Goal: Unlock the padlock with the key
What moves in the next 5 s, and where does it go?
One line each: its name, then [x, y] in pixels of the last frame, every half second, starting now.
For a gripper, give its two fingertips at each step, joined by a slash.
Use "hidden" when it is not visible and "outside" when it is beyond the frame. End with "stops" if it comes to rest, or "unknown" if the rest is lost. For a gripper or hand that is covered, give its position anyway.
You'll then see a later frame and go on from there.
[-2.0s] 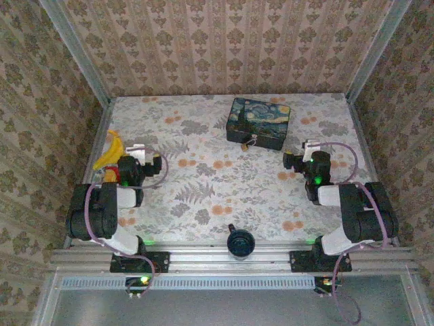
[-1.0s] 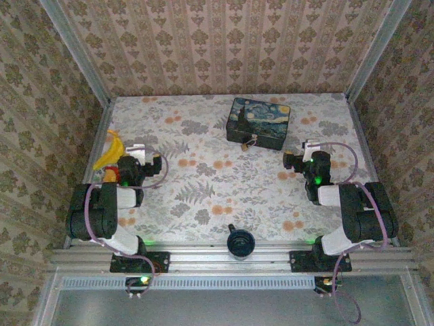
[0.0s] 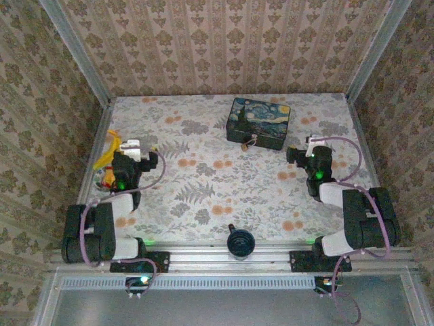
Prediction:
robot's left gripper: [127, 148]/[151, 148] [129, 152]/[155, 149] [139, 181]/[163, 174] [140, 196]/[160, 187] [144, 199]/[160, 190] [144, 199]/[155, 193] [145, 197]/[157, 191] [147, 193]/[157, 188] [149, 191]/[158, 186] [156, 180]/[166, 174] [154, 178]/[163, 172]
robot's right gripper: [293, 147]/[316, 148] [298, 137]/[323, 141] [284, 146]/[310, 150] [273, 147]/[298, 150] [269, 145]/[294, 148] stops

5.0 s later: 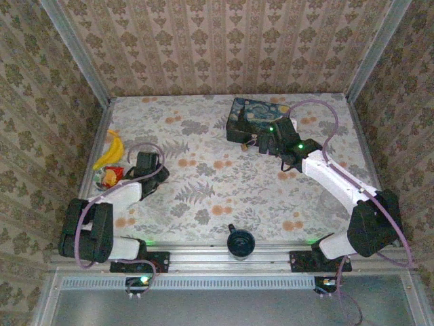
robot's left gripper: [154, 178]/[163, 172] [156, 183]/[162, 177] [157, 183]/[161, 179] [157, 183]/[161, 180] [165, 179]/[165, 179] [188, 151]/[188, 151] [204, 141]/[204, 141] [182, 156]/[187, 156] [164, 173]/[175, 176] [166, 171]/[173, 174] [169, 172]/[175, 175]
robot's right gripper: [267, 144]/[292, 146] [266, 144]/[292, 147] [266, 144]/[292, 147] [266, 144]/[292, 147] [266, 148]/[291, 151] [249, 149]/[272, 148] [231, 153]/[245, 147] [230, 152]/[246, 147] [238, 151]/[261, 147] [247, 145]/[272, 142] [251, 145]/[277, 142]

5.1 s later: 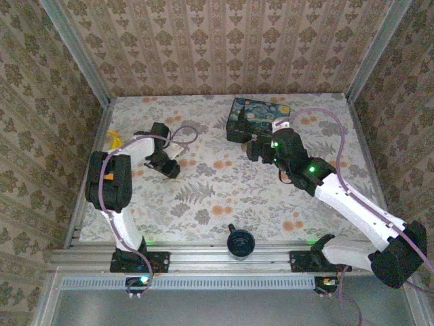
robot's left gripper: [169, 172]/[175, 176] [168, 175]/[174, 179] [168, 175]/[170, 177] [169, 175]/[169, 175] [178, 172]/[178, 172] [190, 157]/[190, 157] [198, 146]/[198, 146] [203, 145]/[203, 145] [204, 146]/[204, 146] [207, 147]/[207, 147] [208, 146]/[208, 146]
robot's right gripper: [252, 144]/[278, 142] [252, 144]/[278, 142] [252, 144]/[278, 142] [252, 144]/[278, 142] [252, 144]/[277, 142] [244, 155]/[267, 151] [227, 161]/[241, 153] [206, 160]/[218, 150] [202, 157]/[211, 149] [201, 156]/[206, 150] [204, 154]/[204, 154]

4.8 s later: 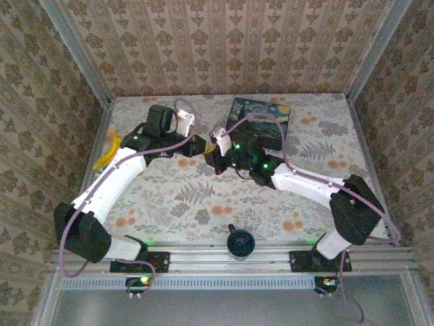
small metal key: [210, 147] [211, 153] [215, 153] [223, 153] hidden hidden hidden hidden hidden hidden hidden
robot's left gripper: [208, 146]/[208, 146] [200, 139]/[209, 142] [200, 146]/[208, 150] [197, 146]/[206, 149] [201, 149]/[211, 152] [197, 152]/[208, 155] [197, 154]/[209, 157] [196, 155]/[209, 158] [187, 153]/[209, 156] [174, 155]/[196, 153] [171, 155]/[192, 151]
robot's right gripper: [203, 154]/[203, 154] [208, 153]/[209, 152] [219, 153]/[219, 153] [222, 150]/[222, 150] [240, 158]/[240, 158] [245, 180]/[245, 180] [243, 178]/[248, 182] [250, 180]/[258, 184] [238, 170]/[247, 168] [239, 175]/[247, 171] [242, 177]/[247, 174]

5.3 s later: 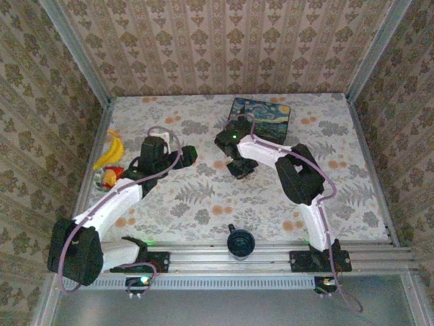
robot's left gripper: [172, 155]/[193, 151] [173, 155]/[194, 150] [173, 155]/[194, 150] [178, 152]/[196, 150] [179, 147]/[199, 145] [158, 155]/[179, 147] [158, 159]/[179, 152] stops
robot's right gripper: [244, 176]/[248, 174] [244, 176]/[248, 173] [244, 169]/[244, 169] [241, 149]/[242, 149] [236, 140]/[236, 140] [224, 161]/[235, 160] [220, 157]/[231, 156] [223, 163]/[232, 162] [228, 166]/[233, 165] [232, 170]/[238, 170] [233, 170]/[239, 169]

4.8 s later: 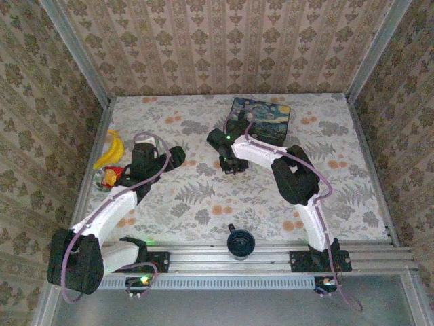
robot's left gripper: [161, 159]/[180, 151] [161, 159]/[181, 151] [161, 159]/[181, 151] [160, 159]/[180, 151] [158, 157]/[177, 149] [165, 147]/[184, 144] [183, 143]/[199, 148] [196, 145]/[209, 154] [221, 146]/[229, 157] [227, 140]/[233, 148] [230, 141]/[233, 145]
robot's right gripper: [233, 171]/[239, 170] [230, 167]/[236, 166] [231, 170]/[237, 169] [235, 169]/[235, 169] [236, 160]/[237, 160] [228, 150]/[229, 150] [226, 141]/[227, 141] [229, 140]/[230, 140] stops

